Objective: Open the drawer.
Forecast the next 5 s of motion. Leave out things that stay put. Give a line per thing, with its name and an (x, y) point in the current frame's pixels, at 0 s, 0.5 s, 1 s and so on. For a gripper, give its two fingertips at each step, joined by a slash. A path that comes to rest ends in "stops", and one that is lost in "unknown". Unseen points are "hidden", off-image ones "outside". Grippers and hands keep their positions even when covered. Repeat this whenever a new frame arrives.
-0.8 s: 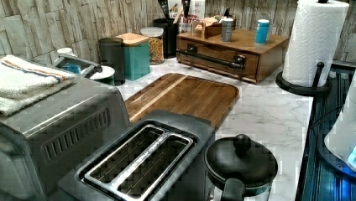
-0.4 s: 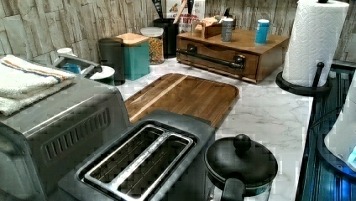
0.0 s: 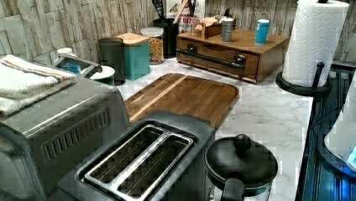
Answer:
black robot gripper: (163, 20)/(191, 17) (162, 27)/(186, 23) (168, 33)/(187, 28) (182, 38)/(200, 32) (187, 43)/(203, 36) (191, 51)/(206, 43) (195, 58)/(210, 49) (195, 63)/(211, 53) (193, 65)/(210, 55) (192, 68)/(209, 57) (191, 70)/(207, 59)

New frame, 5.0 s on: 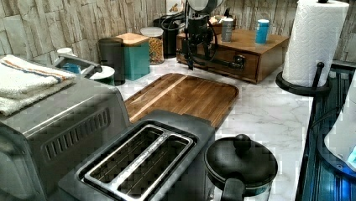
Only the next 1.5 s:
wooden drawer with black handle: (229, 51) (227, 52) (221, 56) (211, 61)
black robot gripper: (191, 70)/(207, 59) (187, 70)/(204, 60) (175, 74)/(195, 63) (164, 82)/(185, 70)

